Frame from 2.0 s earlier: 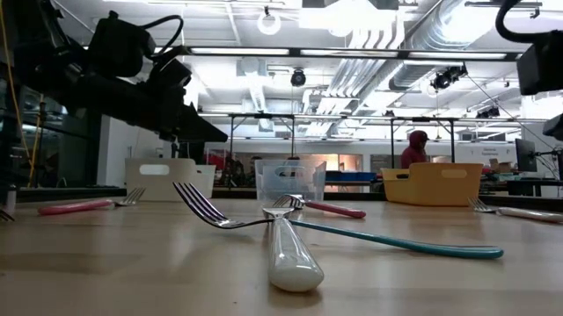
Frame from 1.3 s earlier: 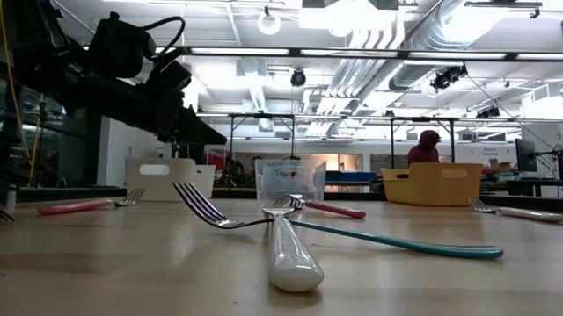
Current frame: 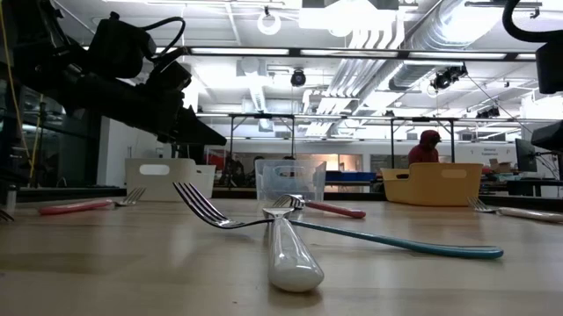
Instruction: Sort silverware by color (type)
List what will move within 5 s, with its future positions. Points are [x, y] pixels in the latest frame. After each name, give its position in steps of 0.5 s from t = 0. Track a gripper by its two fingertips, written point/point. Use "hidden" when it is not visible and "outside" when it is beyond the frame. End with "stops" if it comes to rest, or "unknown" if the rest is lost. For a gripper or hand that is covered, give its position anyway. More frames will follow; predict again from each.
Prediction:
white-handled fork: hidden hidden [397, 114] [369, 87] [342, 59] [329, 54] [325, 63] [289, 82] [205, 117] [187, 141] hidden
robot's left gripper: [226, 142]/[226, 142] [226, 142]/[226, 142] [241, 121]/[241, 118] [296, 71]/[296, 61] [323, 39]/[327, 26] [333, 19]/[336, 5] [336, 19]/[336, 18] [326, 74]/[327, 73] [226, 104]/[227, 104] [202, 137]/[202, 137] [189, 169]/[190, 169]
robot's right gripper: outside outside/[550, 160] [334, 60]/[332, 65] outside outside outside outside outside [356, 37]/[356, 37] [365, 84]/[365, 84] [365, 85]/[365, 85]

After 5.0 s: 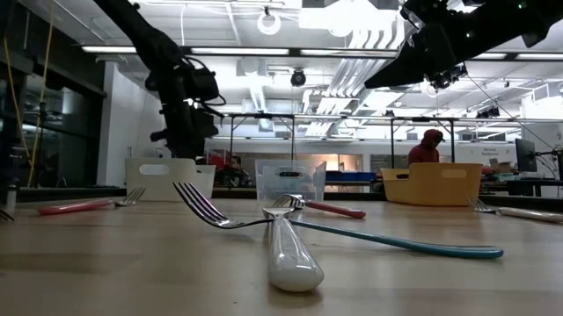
pink-handled fork: [324, 206] [324, 206] [324, 206] [324, 206] [324, 206] [328, 206] [331, 193] [324, 154] [310, 136] [296, 151] [292, 163]
robot's left gripper: [189, 169]/[190, 169] [185, 172]/[189, 173] [194, 146]/[196, 147] [209, 119]/[210, 119] [201, 108]/[201, 108] [201, 102]/[201, 101] stops
robot's right gripper: [365, 85]/[365, 85] [365, 85]/[365, 85] [363, 99]/[363, 99] [329, 154]/[335, 158] [301, 190]/[312, 189] [304, 208]/[311, 207] [309, 200]/[310, 199] [316, 142]/[316, 141] [308, 142]/[306, 141] [295, 153]/[292, 151] [291, 168]/[289, 167]

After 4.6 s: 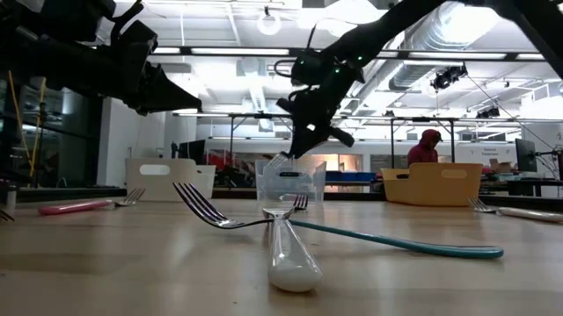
pink-handled fork: [293, 154] [292, 166] [289, 179] [287, 192] stops
teal-handled fork: [339, 232] [339, 232] [339, 232] [339, 232] [339, 232] [339, 232] [339, 232] [339, 232] [340, 232] [343, 228] [331, 207]
robot's left gripper: [201, 104]/[201, 103] [201, 103]/[201, 103] [201, 103]/[201, 103] [201, 103]/[201, 102] [202, 104]/[201, 104] [220, 120]/[219, 119] [217, 141]/[200, 140] [193, 135]/[157, 156] [218, 170]/[191, 207] [209, 179]/[188, 205] [186, 201]/[185, 202]
robot's right gripper: [294, 157]/[292, 155] [291, 169]/[289, 168] [287, 167]/[282, 164] [285, 132]/[282, 130] [297, 134]/[297, 134] [334, 129]/[334, 129] [345, 125]/[345, 125] stops

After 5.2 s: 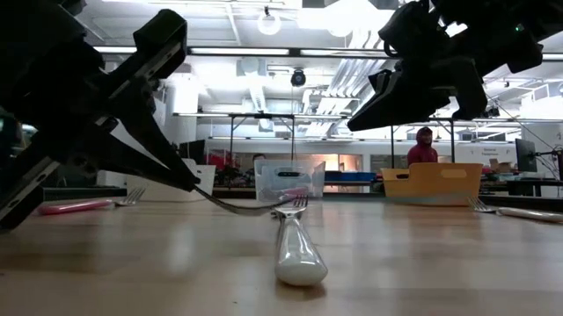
teal-handled fork: [326, 198] [321, 198] [338, 174] [347, 159] [351, 151] [369, 138] [412, 132] [431, 159] hidden hidden hidden
robot's left gripper: [182, 200]/[182, 200] [204, 179]/[203, 179] [247, 148]/[247, 148] [253, 148]/[253, 148] [255, 142]/[254, 143] [232, 148]/[225, 162] [218, 118]/[216, 121] [196, 104]/[196, 104] [192, 106]/[192, 105] [195, 118]/[195, 118] [196, 114]/[196, 114]
robot's right gripper: [349, 126]/[349, 126] [360, 119]/[355, 122] [342, 120]/[334, 126] [315, 173]/[312, 173] [320, 178]/[319, 178] [348, 155]/[348, 154] [398, 140]/[398, 140] [410, 168]/[411, 168] [413, 191]/[414, 191] [409, 179]/[416, 178] [375, 141]/[375, 141]

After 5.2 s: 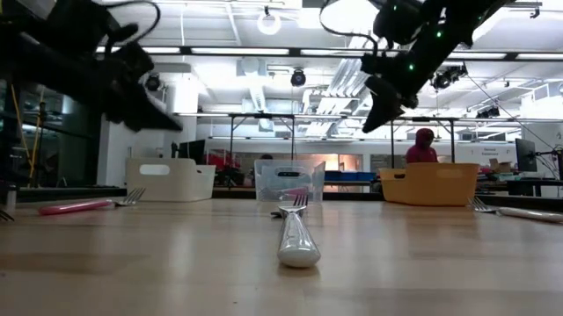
pink-handled fork: [91, 205] [91, 205] [91, 205] [84, 205] [101, 202] [119, 200] [124, 200] [147, 186] [182, 163] [216, 140] [266, 119]
robot's left gripper: [180, 129]/[180, 129] [147, 156]/[147, 156] [111, 185]/[117, 183] [106, 205]/[112, 205] [115, 206]/[115, 205] [194, 134]/[194, 134] [148, 165]/[146, 164] [145, 192]/[139, 193] [149, 209]/[148, 209] [236, 135]/[236, 135] [275, 115]/[275, 115]
robot's right gripper: [364, 132]/[364, 132] [346, 131]/[346, 131] [351, 134]/[351, 134] [351, 134]/[351, 134] [351, 134]/[351, 134] [351, 134]/[351, 134] [354, 138]/[354, 138] stops

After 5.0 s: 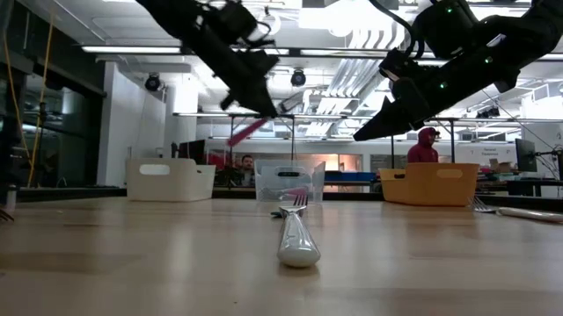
pink-handled fork: [266, 119] [292, 147] [283, 168] [280, 192] stops
robot's left gripper: [275, 115]/[275, 115] [298, 143]/[298, 143] [292, 163]/[292, 162] [286, 165]/[289, 164] [290, 145]/[290, 145] [257, 102]/[257, 102] [227, 114]/[227, 114] [225, 114]/[225, 114] [223, 121]/[223, 121] stops
robot's right gripper: [354, 138]/[354, 138] [356, 141]/[356, 141] [356, 141]/[356, 141] [360, 148]/[360, 148] [352, 139]/[352, 139] [304, 157]/[304, 157] [294, 172]/[294, 172] [292, 169]/[292, 169] [308, 146]/[308, 146] [426, 158]/[427, 157] [495, 187]/[504, 182]

